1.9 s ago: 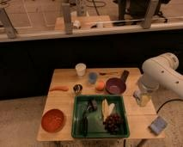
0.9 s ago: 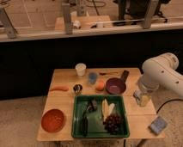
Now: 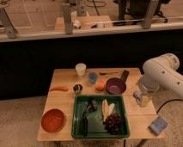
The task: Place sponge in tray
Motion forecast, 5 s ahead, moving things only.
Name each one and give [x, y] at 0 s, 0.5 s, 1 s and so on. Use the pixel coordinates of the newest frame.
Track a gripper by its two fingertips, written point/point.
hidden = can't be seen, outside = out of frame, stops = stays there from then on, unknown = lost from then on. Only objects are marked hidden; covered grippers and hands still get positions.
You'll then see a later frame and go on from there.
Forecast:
robot's right gripper: [142, 107]/[136, 86] [150, 120]/[140, 96] [163, 137]/[143, 113] [163, 139]/[141, 117] [163, 138]/[141, 116] [164, 137]/[143, 116] [165, 136]/[145, 116] [166, 136]/[146, 117] [167, 136]/[147, 116] [166, 135]/[147, 116] [166, 134]/[147, 115]

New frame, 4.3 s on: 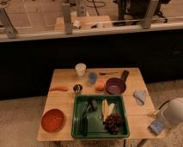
robot's right gripper: [166, 135]/[147, 116] [166, 135]/[147, 115] [165, 134]/[147, 115] [165, 135]/[147, 116] [163, 136]/[146, 117] [162, 137]/[144, 118] [162, 138]/[144, 119] [162, 138]/[144, 120] [163, 138]/[146, 120] [164, 138]/[147, 119] [165, 138]/[147, 119]

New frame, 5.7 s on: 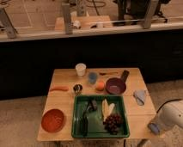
blue sponge: [157, 126] [157, 126] [157, 122] [151, 113] [148, 110] [143, 110] [134, 110] [125, 113] [115, 116] [104, 120] [97, 124]
robot's right gripper: [157, 131]/[152, 125] [156, 129]/[154, 127] [156, 124]/[155, 123] [149, 114]/[148, 113] [147, 112]/[145, 110] [147, 112]/[145, 110] [134, 112]/[132, 111] [112, 113]/[110, 112] [110, 113]/[109, 112] [104, 121]/[103, 121] [98, 126]/[92, 125]

